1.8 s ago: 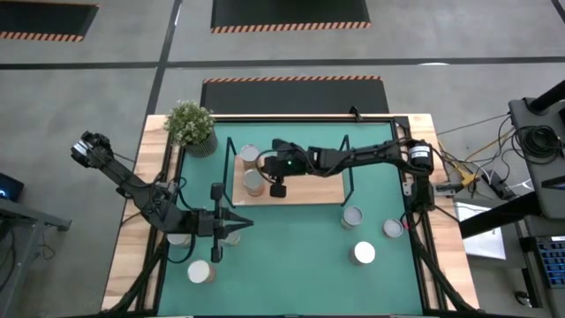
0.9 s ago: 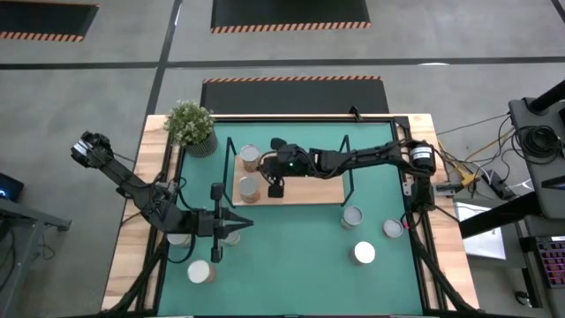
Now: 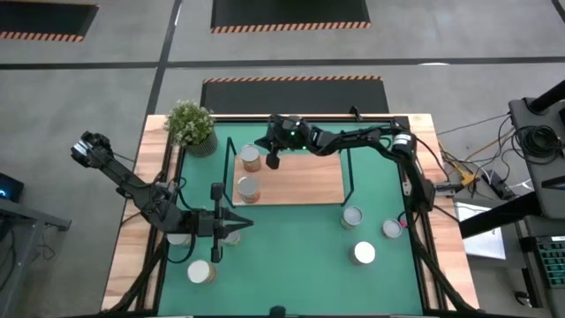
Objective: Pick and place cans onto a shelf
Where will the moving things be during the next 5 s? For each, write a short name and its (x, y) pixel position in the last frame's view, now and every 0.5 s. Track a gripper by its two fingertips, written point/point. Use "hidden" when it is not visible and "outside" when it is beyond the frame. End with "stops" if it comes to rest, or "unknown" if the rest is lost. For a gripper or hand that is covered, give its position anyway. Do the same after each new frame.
robot's left gripper: (253, 223)/(253, 223) (253, 223)/(253, 223) (253, 223)/(253, 223) (253, 223)/(253, 223) (253, 223)/(253, 223) (253, 223)/(253, 223) (253, 223)/(253, 223) (253, 223)/(253, 223) (253, 223)/(253, 223) (253, 223)/(253, 223) (262, 232)/(262, 232)
robot's right gripper: (255, 142)/(255, 142) (250, 150)/(250, 150) (243, 151)/(243, 151) (246, 161)/(246, 160) (247, 162)/(247, 162) (241, 156)/(241, 156) (247, 162)/(247, 162) (249, 161)/(249, 161) (256, 169)/(256, 169) (286, 213)/(286, 213) (306, 225)/(306, 225)

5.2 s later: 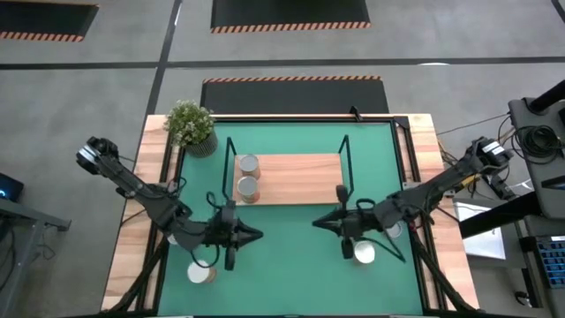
robot's left gripper: (263, 235)/(263, 235) (226, 251)/(226, 251) (205, 281)/(208, 283) (187, 269)/(206, 279) stops

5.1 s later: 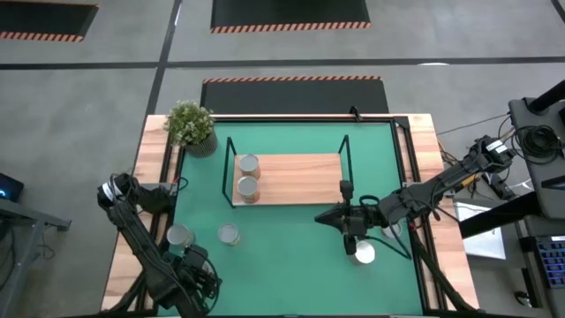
tin can with red and orange label: (202, 271) (202, 271) hidden hidden hidden (238, 282) hidden hidden hidden hidden hidden
robot's left gripper: (188, 267)/(208, 278) (191, 266)/(210, 275) (194, 267)/(212, 276) (193, 268)/(210, 277) (191, 271)/(208, 282) (217, 272)/(230, 288) (246, 261)/(253, 284) (274, 209)/(275, 231) (280, 182)/(282, 202) stops
robot's right gripper: (314, 219)/(314, 219) (314, 219)/(314, 219) (314, 219)/(314, 219) (314, 219)/(314, 219) (314, 219)/(314, 219) (314, 219)/(314, 219) (318, 218)/(318, 218) (331, 218)/(331, 218) stops

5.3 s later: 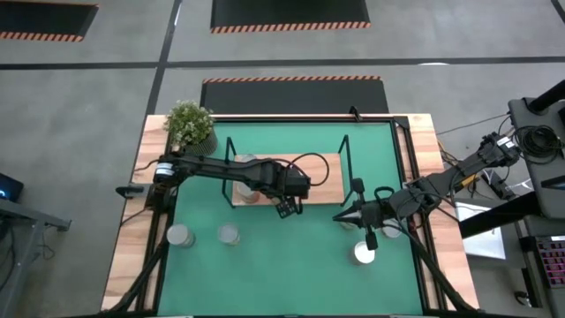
robot's left gripper: (275, 181)/(284, 199) (276, 176)/(285, 195) (281, 213)/(280, 231) (268, 228)/(268, 236) (260, 223)/(260, 223) (248, 212)/(248, 212) stops
robot's right gripper: (333, 219)/(333, 219) (333, 219)/(333, 219) (328, 214)/(328, 214) (308, 218)/(308, 218) (296, 200)/(296, 200) (292, 194)/(292, 194) (287, 193)/(287, 193) (286, 190)/(286, 190) (277, 190)/(277, 190) (302, 230)/(302, 230) (369, 253)/(369, 253)

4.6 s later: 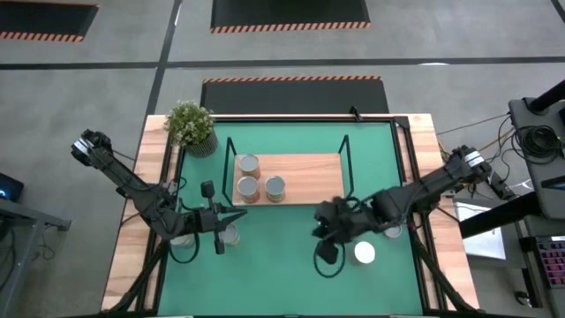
tin can with red and orange label: (362, 254) (362, 254) (360, 254) (358, 254) (357, 254) (355, 254) (353, 250) (350, 245) (324, 219) (302, 189) (291, 157)
robot's right gripper: (316, 236)/(316, 236) (371, 253)/(371, 253) (363, 255)/(373, 246) (359, 258)/(375, 244) (354, 261)/(366, 249) (353, 255)/(360, 249) (359, 247)/(360, 246) (354, 236)/(354, 236) (327, 222)/(327, 222) (309, 169)/(309, 169) (289, 138)/(289, 138)

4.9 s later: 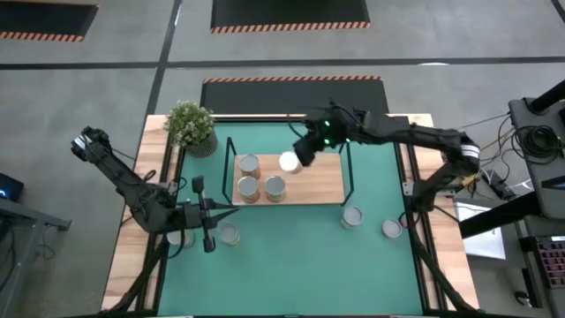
tin can with red and orange label: (290, 163) (292, 142) (292, 128) (291, 128) (291, 129) (291, 129) (290, 130) (290, 130) (287, 130) (294, 131) (294, 125)
robot's right gripper: (293, 144)/(293, 144) (291, 129)/(291, 129) (295, 121)/(295, 121) (297, 112)/(297, 112) (290, 117)/(301, 111) (286, 124)/(301, 116) (282, 126)/(298, 119) (285, 123)/(295, 118) (284, 125)/(296, 120) (286, 133)/(299, 126) (285, 124)/(295, 118)

